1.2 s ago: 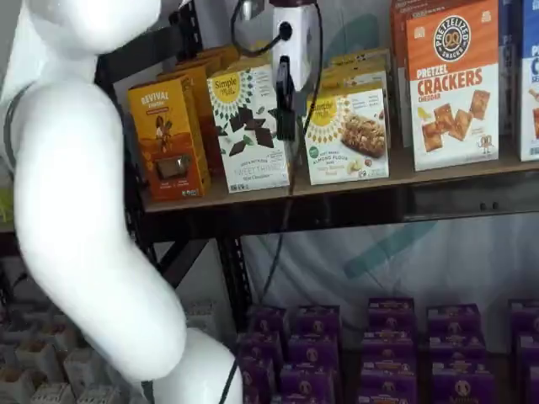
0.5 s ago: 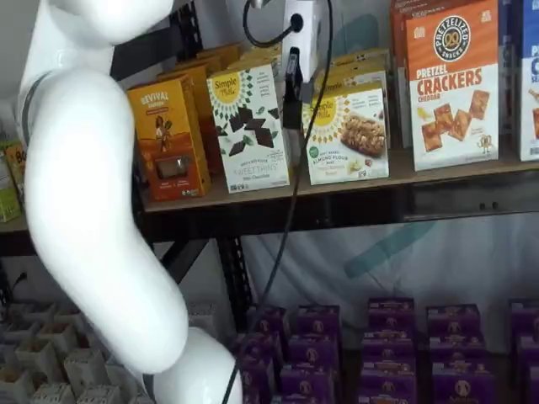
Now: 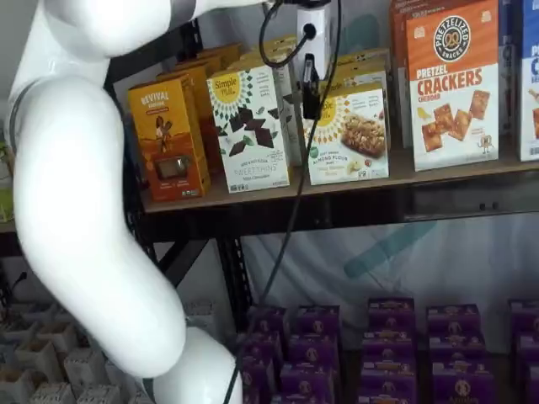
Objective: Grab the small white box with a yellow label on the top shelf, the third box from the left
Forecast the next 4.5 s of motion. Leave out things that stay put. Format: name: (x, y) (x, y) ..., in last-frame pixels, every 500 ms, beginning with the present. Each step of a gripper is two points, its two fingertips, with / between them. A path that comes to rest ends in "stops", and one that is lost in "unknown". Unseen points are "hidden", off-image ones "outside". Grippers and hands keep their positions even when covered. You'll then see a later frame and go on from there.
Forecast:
white and yellow almond flour bar box: (345, 134) (345, 134) (345, 134) (345, 134) (345, 134) (345, 134) (343, 134) (338, 136) (330, 142) (318, 151)
gripper: (312, 117)/(320, 81) (327, 128)/(333, 96) (330, 132)/(336, 108) (326, 135)/(332, 115) (327, 133)/(331, 117) (328, 131)/(331, 119) (328, 131)/(331, 121) (324, 130)/(327, 121) (314, 133)/(317, 125) (298, 144)/(302, 137)

